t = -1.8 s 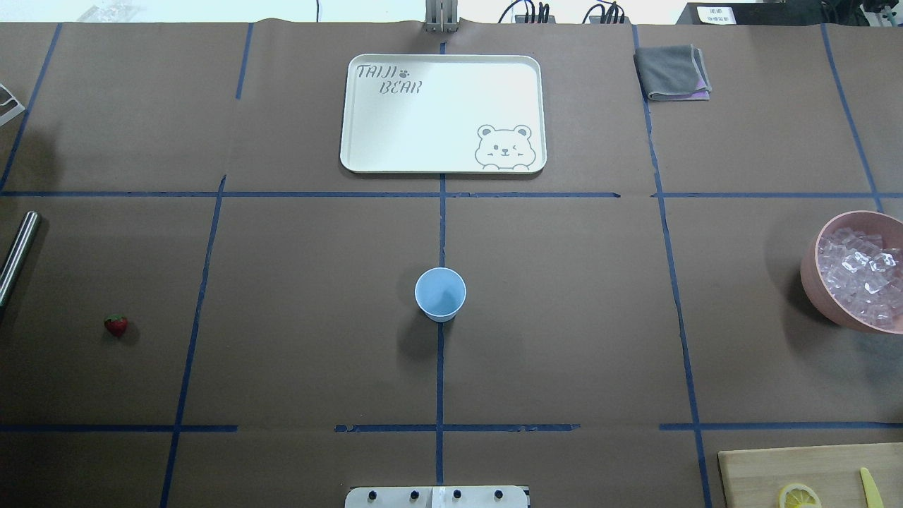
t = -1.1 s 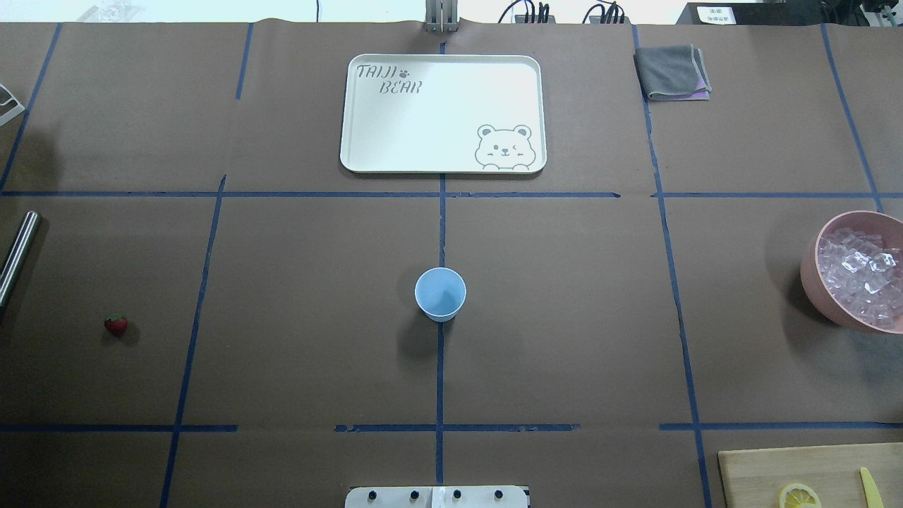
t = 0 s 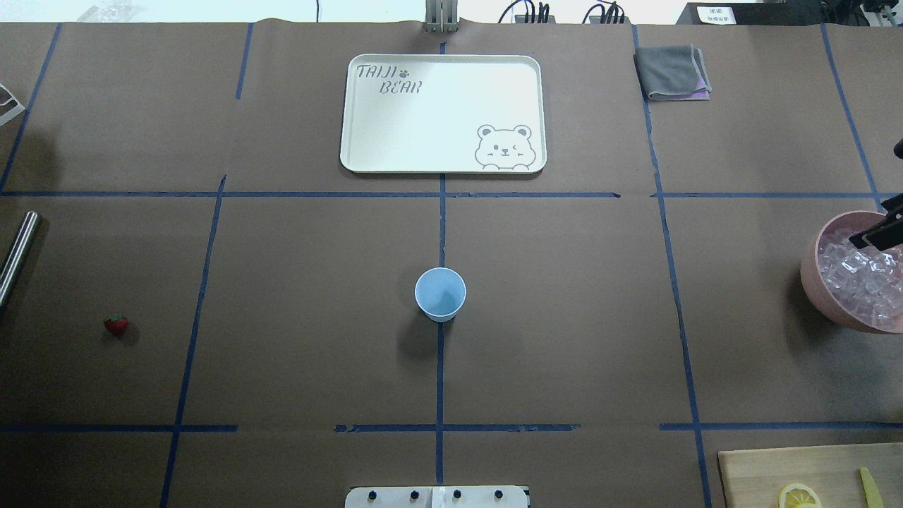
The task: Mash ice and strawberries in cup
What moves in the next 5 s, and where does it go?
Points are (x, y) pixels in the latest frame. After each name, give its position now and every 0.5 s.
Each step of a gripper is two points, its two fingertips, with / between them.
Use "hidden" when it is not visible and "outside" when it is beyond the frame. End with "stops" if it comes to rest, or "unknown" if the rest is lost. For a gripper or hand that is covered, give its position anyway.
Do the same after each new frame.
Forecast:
clear ice cube: (849, 264) (849, 264) (848, 263) (847, 263) (842, 236) (829, 174) (714, 201) (600, 229) (493, 258) (457, 267) hidden
robot's right gripper: (855, 239)/(885, 207) (845, 267)/(871, 236) (847, 274)/(865, 252) (847, 265)/(853, 257) (861, 235)/(869, 229) (836, 174)/(848, 172) (728, 166)/(742, 165) (592, 212)/(606, 211) (498, 251)/(513, 250) (445, 265)/(460, 265) (436, 282)/(450, 282)

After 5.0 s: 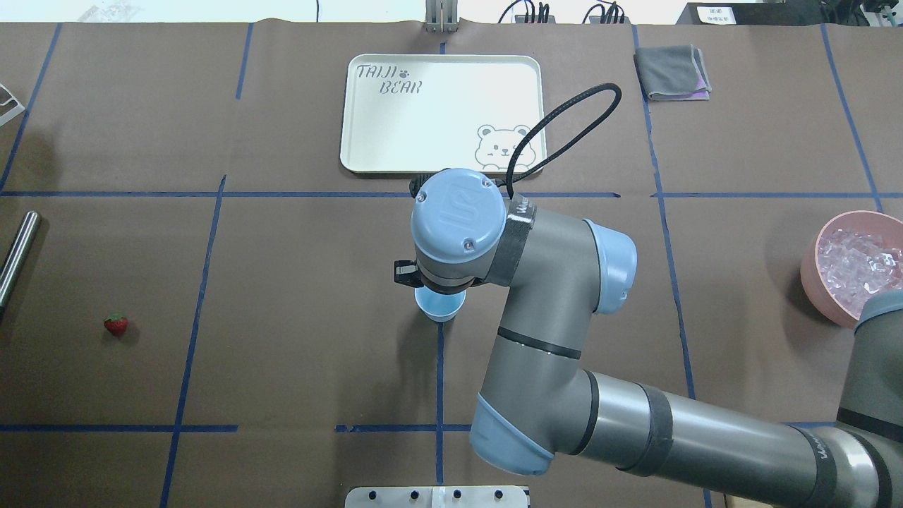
robot's right gripper: (436, 281)/(450, 281) (428, 293)/(452, 292) (412, 284)/(472, 281) (496, 223)/(557, 218) (669, 196)/(725, 182) (746, 183)/(801, 170) (805, 205)/(859, 191) (827, 229)/(877, 218) (846, 252)/(894, 242) (851, 259)/(893, 249) (864, 270)/(901, 262)

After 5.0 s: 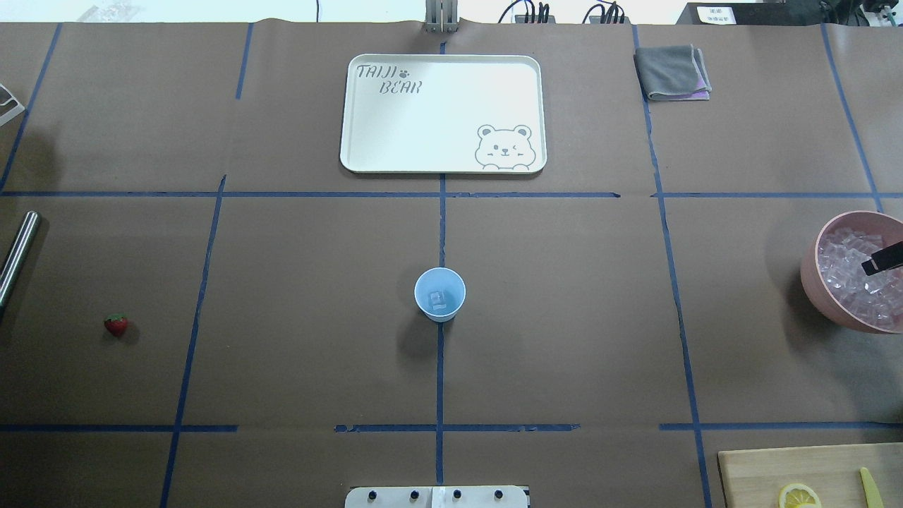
clear ice cube: (869, 267) (871, 263) (872, 258) (859, 217) (804, 181) (697, 197) (598, 228) (529, 248) (459, 268) (441, 285) (444, 300)
robot's right gripper: (863, 270)/(901, 261) (868, 270)/(893, 264) (874, 260)/(885, 257) (875, 217)/(887, 215) (808, 180)/(820, 177) (698, 185)/(712, 184) (568, 239)/(582, 239) (480, 270)/(495, 271) (433, 269)/(447, 270) (427, 269)/(442, 270) (414, 272)/(461, 277)

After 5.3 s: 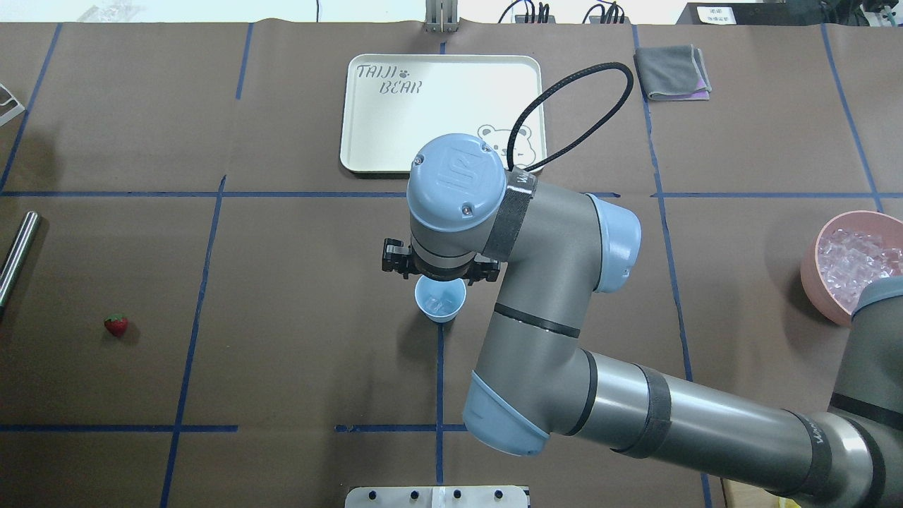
robot's right gripper: (410, 268)/(469, 274) (468, 212)/(528, 216) (636, 143)/(693, 138) (844, 170)/(893, 155) (900, 225)/outside (874, 248)/outside (870, 263)/outside (873, 280)/outside (865, 292)/(902, 273) (867, 294)/(897, 278) (874, 288)/(884, 283)

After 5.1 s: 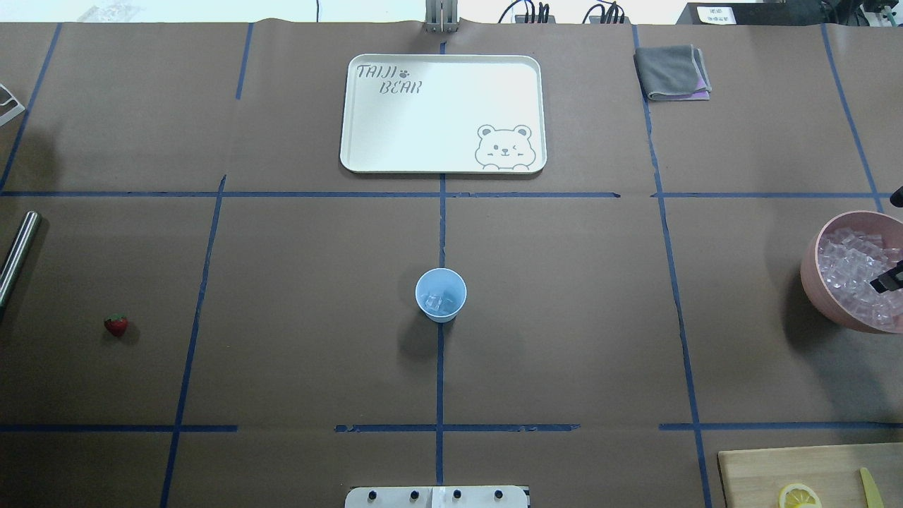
clear ice cube: (872, 288) (826, 257) (760, 227) (642, 222) (490, 244) (436, 273) (436, 291) (437, 298) stops
robot's right gripper: (873, 287)/(884, 281) (857, 247)/(868, 243) (769, 206)/(782, 204) (625, 223)/(638, 223) (482, 240)/(496, 241) (426, 268)/(440, 270) (425, 282)/(440, 283) (414, 286)/(457, 290) (413, 267)/(472, 272) (490, 185)/(549, 187) (670, 137)/(724, 128)

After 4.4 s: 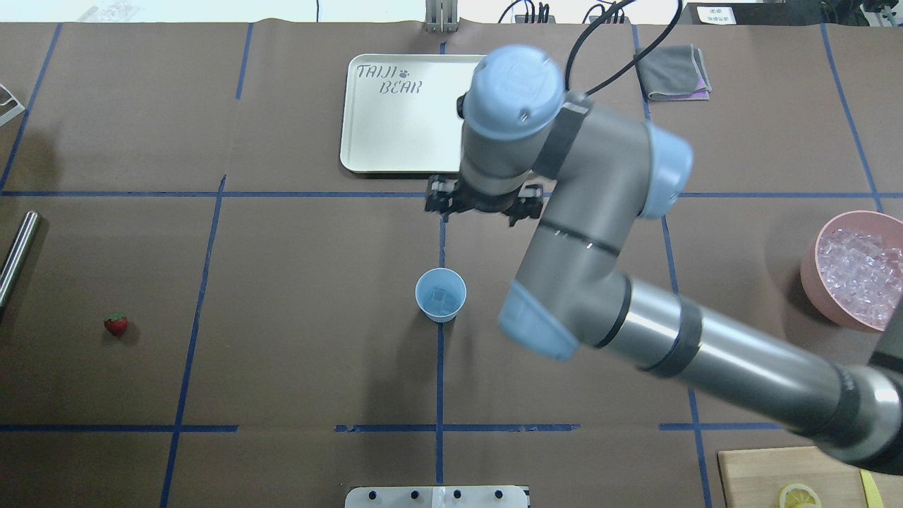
robot's left gripper: outside outside outside outside outside/(26, 205) (38, 258)/(91, 263) (74, 294)/(127, 300) (80, 311)/(131, 318) (88, 323)/(136, 330) (108, 326)/(129, 330) (130, 313)/(147, 316)
robot's right gripper: (471, 198)/(530, 201) (641, 139)/(697, 131) (849, 151)/(897, 134) outside outside outside outside stops

